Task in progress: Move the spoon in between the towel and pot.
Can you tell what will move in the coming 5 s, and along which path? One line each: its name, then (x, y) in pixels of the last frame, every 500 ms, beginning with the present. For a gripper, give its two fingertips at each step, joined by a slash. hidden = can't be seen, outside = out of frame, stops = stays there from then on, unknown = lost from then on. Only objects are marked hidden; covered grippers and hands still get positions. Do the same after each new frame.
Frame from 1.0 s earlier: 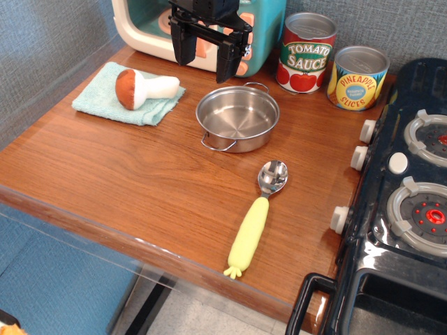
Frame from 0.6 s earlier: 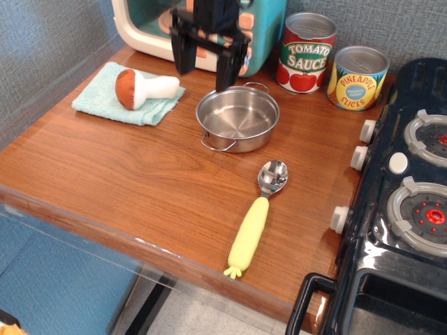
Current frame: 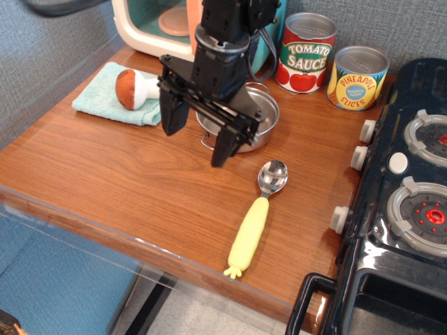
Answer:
spoon with yellow-green handle: (256, 219) (256, 219) (256, 219) (256, 219) (252, 218) (210, 160) (153, 147) (145, 154) (145, 150) stops
black robot gripper: (170, 135)/(217, 166) (187, 223)/(244, 252) (202, 260)/(262, 281) (223, 246)/(266, 260) (227, 239)/(256, 253) (182, 178)/(207, 192) (124, 163)/(149, 177) (118, 169)/(142, 182) (120, 164)/(144, 175) (116, 148)/(149, 163) (112, 131)/(154, 151)

